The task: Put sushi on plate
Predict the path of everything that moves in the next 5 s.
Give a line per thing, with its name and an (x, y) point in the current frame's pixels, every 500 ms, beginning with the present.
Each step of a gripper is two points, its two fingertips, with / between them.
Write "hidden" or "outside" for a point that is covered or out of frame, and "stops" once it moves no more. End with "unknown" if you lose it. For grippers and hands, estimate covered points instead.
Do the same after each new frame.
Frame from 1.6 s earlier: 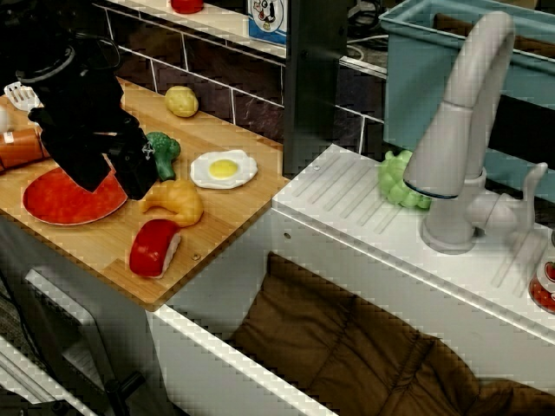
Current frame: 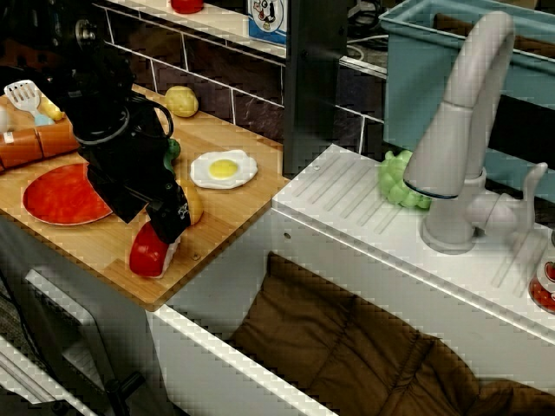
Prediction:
red and white sushi: (154, 248) (154, 248) (154, 248) (151, 248) (145, 247) (116, 204) (74, 136) (54, 143) (55, 188) (61, 198) (62, 198)
black gripper: (127, 220)/(169, 241) (123, 229)/(172, 241) (120, 234)/(171, 241) (115, 250)/(166, 257) (114, 270)/(160, 276) (88, 230)/(128, 231) (41, 159)/(80, 154) (22, 167)/(60, 163) (16, 173)/(59, 169) stops

